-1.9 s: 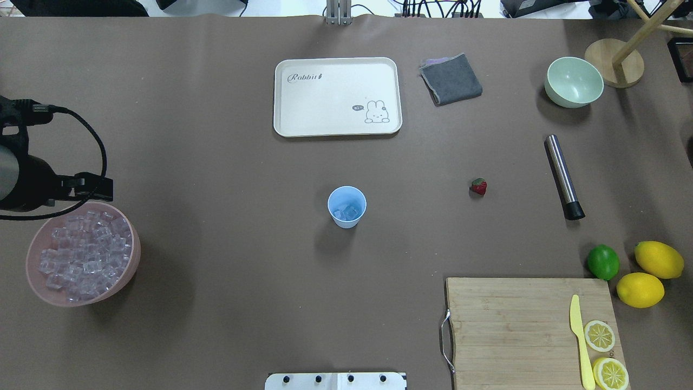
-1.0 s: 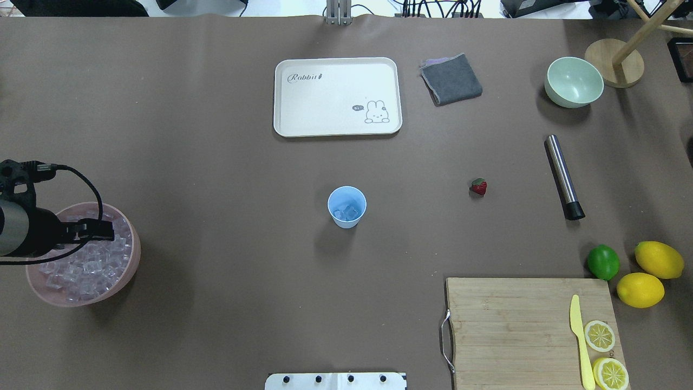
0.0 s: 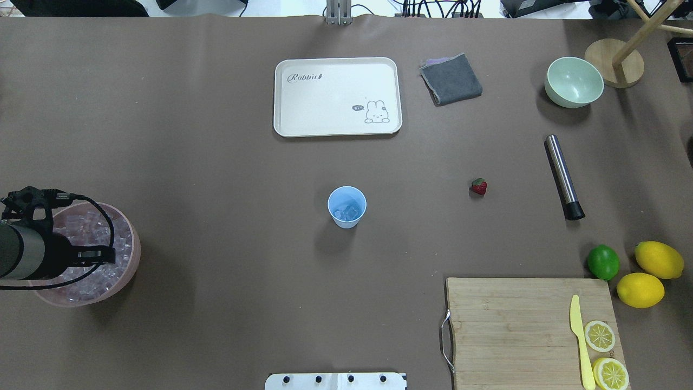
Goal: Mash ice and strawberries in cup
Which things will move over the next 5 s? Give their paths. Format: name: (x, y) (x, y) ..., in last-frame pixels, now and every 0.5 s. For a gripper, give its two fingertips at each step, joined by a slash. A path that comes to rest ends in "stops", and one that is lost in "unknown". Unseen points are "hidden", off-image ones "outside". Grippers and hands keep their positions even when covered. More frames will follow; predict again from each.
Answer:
clear ice cube: (93, 266) (93, 266) (93, 266) hidden hidden hidden (89, 246) (112, 219) hidden hidden hidden
robot's left gripper: (83, 260)/(114, 258) (82, 261)/(112, 259) (83, 262)/(110, 261) (84, 264)/(108, 264) (87, 268)/(110, 267) (91, 267)/(105, 266) (87, 255)/(101, 255) (114, 208)/(127, 208) (222, 158)/(235, 158) (292, 173)/(305, 173) (327, 185)/(339, 186)

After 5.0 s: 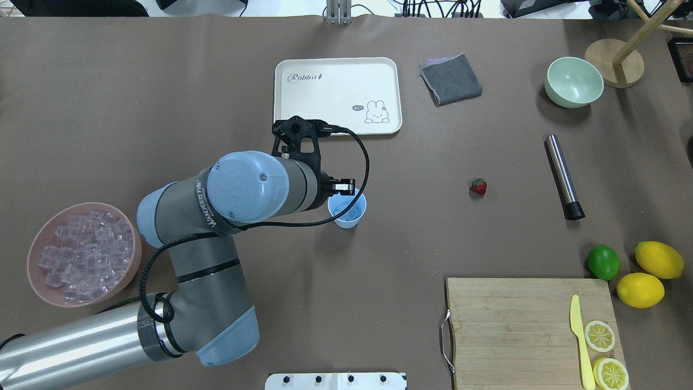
robot's left gripper: (326, 185)/(339, 186) (340, 199)/(352, 200) (325, 195)/(364, 198) (280, 148)/(322, 159) (209, 84)/(252, 101) (120, 74)/(164, 87) (39, 69)/(85, 83) (16, 67)/(63, 82) stops
robot's right gripper: outside outside outside outside (614, 96)/(660, 99) (536, 114)/(581, 117) (466, 152)/(507, 153) (456, 175)/(494, 173) (459, 179)/(495, 177) (464, 183)/(485, 182) (465, 177)/(474, 177)

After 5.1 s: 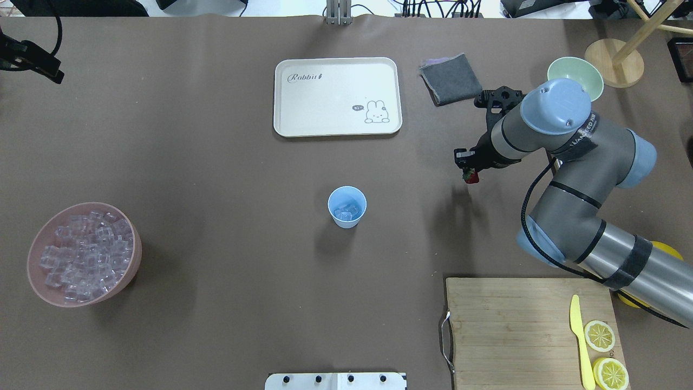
red strawberry: (471, 175) (430, 151) (377, 161) (350, 188) (345, 199) (347, 204) stops
robot's left gripper: (11, 65)/(59, 79) outside/(34, 75) outside outside outside outside outside outside outside outside outside
robot's right gripper: (462, 171)/(471, 171) (422, 141)/(432, 141) (363, 153)/(373, 152) (340, 179)/(350, 178) (336, 190)/(347, 188) (330, 192)/(356, 187) (370, 157)/(412, 153) (471, 135)/(510, 135) (516, 140)/(554, 140) (532, 140)/(571, 139) (536, 146)/(575, 145)

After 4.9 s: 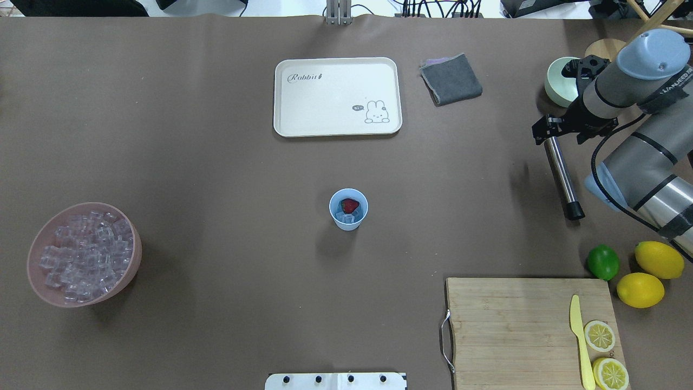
steel muddler with black tip: (564, 178) (564, 178) (564, 178) (561, 178) (555, 175) (547, 144) (509, 101) (458, 89) (404, 94) (357, 102) (352, 128)
robot's right gripper: (536, 144)/(574, 143) (534, 150)/(572, 149) (536, 154)/(567, 153) (538, 157)/(564, 156) (542, 157)/(553, 156) (533, 119)/(544, 120) (512, 65)/(524, 66) (411, 38)/(424, 37) (351, 62)/(364, 58) (347, 72)/(359, 68) (341, 105)/(353, 99)

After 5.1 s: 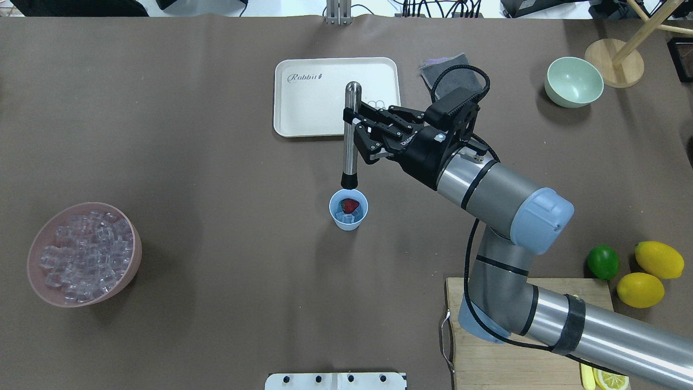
steel muddler with black tip: (351, 135) (359, 148) (353, 160) (352, 166) (353, 169) (347, 166) (336, 150) (335, 150) (338, 152) stops
robot's right gripper: (342, 112)/(353, 106) (352, 127)/(362, 120) (343, 140)/(354, 134) (342, 145)/(353, 139) (342, 150)/(353, 143) (334, 150)/(345, 144) (326, 120)/(338, 114) (327, 114)/(339, 108) (325, 134)/(337, 127) (333, 135)/(345, 129) (336, 145)/(347, 139)

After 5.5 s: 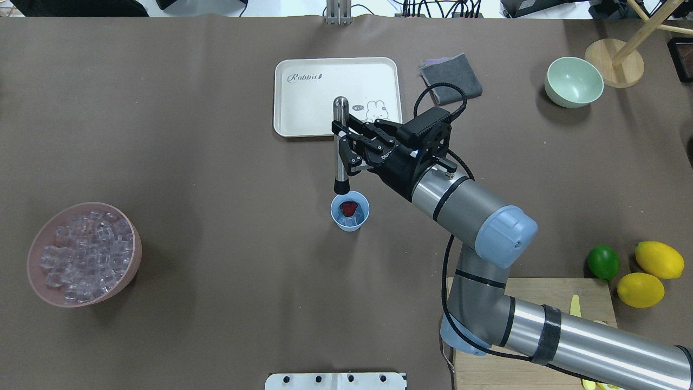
steel muddler with black tip: (341, 146) (350, 113) (424, 98) (494, 109) (530, 137) (565, 166) (568, 179) (562, 182) stops
robot's right gripper: (330, 124)/(342, 118) (334, 87)/(347, 81) (401, 64)/(413, 59) (501, 77)/(512, 75) (559, 117)/(570, 117) (564, 145)/(575, 145) (552, 154)/(563, 154) (545, 157)/(563, 157) (558, 134)/(595, 135) (659, 126)/outside outside

